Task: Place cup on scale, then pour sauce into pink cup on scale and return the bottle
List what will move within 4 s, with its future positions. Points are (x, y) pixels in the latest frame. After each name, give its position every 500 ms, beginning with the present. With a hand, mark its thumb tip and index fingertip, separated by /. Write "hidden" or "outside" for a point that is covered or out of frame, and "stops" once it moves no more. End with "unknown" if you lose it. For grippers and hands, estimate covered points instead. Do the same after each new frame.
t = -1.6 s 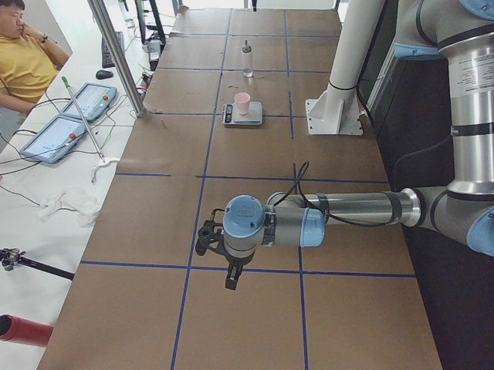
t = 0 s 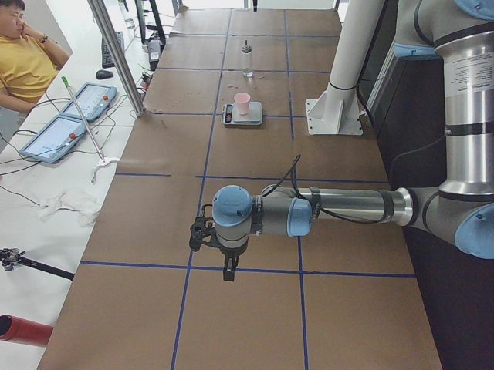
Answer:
human hand on the left: outside outside outside outside outside outside (45, 84)/(47, 89) (52, 81)/(56, 89) (63, 78)/(69, 87)

